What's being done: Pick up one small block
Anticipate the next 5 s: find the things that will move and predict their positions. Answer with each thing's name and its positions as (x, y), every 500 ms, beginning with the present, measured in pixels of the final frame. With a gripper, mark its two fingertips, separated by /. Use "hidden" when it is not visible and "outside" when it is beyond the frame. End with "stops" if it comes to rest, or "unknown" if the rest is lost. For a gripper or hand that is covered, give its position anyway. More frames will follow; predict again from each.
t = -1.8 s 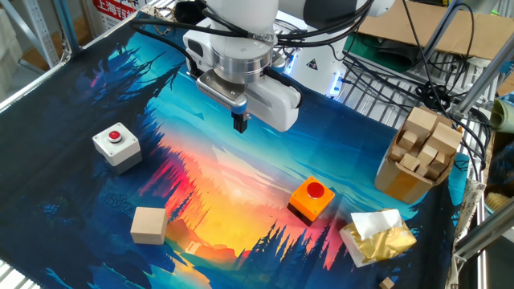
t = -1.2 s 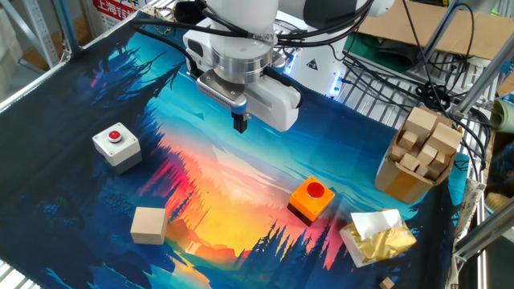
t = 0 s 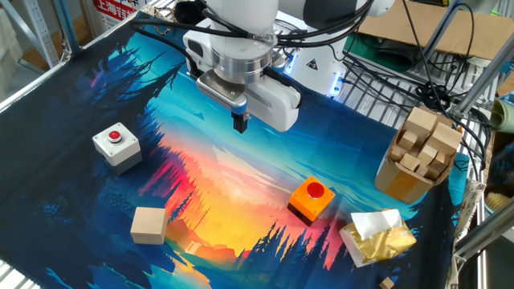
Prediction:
gripper: (240, 129)/(240, 129) (235, 141)/(235, 141) (231, 149)/(231, 149) (217, 160)/(217, 160) (198, 168)/(198, 168) (196, 168)/(196, 168) (197, 166)/(197, 166) (196, 165)/(196, 165) (196, 165)/(196, 165) (186, 171)/(186, 171) (171, 191)/(171, 191)

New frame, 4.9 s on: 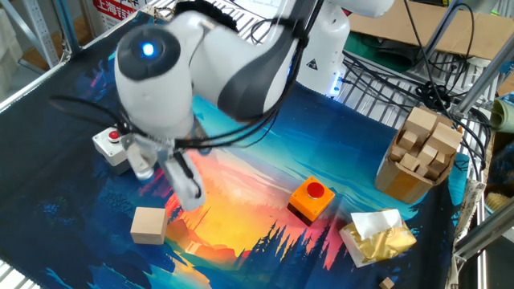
gripper: (174, 184)/(174, 184) (163, 201)/(163, 201) (155, 207)/(155, 207) (147, 213)/(147, 213) (148, 215)/(148, 215) (148, 215)/(148, 215) (148, 215)/(148, 215) (148, 215)/(148, 215) (148, 198)/(148, 235) (149, 203)/(144, 240) (149, 204)/(144, 241)

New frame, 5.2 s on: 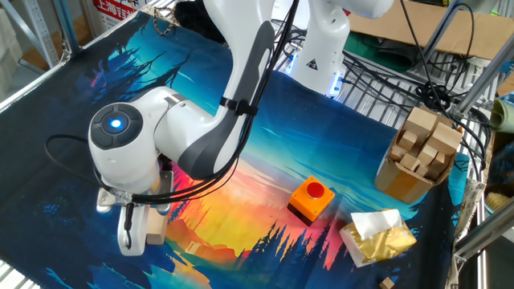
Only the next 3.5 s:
large wooden cube: (149, 226) (149, 226) (149, 226) (149, 226) (155, 225) (175, 221) (192, 214) (213, 205)
gripper: (149, 205)/(144, 241) (149, 205)/(144, 241) (149, 205)/(144, 241) (149, 205)/(144, 241) (155, 210)/(154, 233) (167, 206)/(171, 230) (187, 200)/(197, 223) (204, 192)/(219, 212)

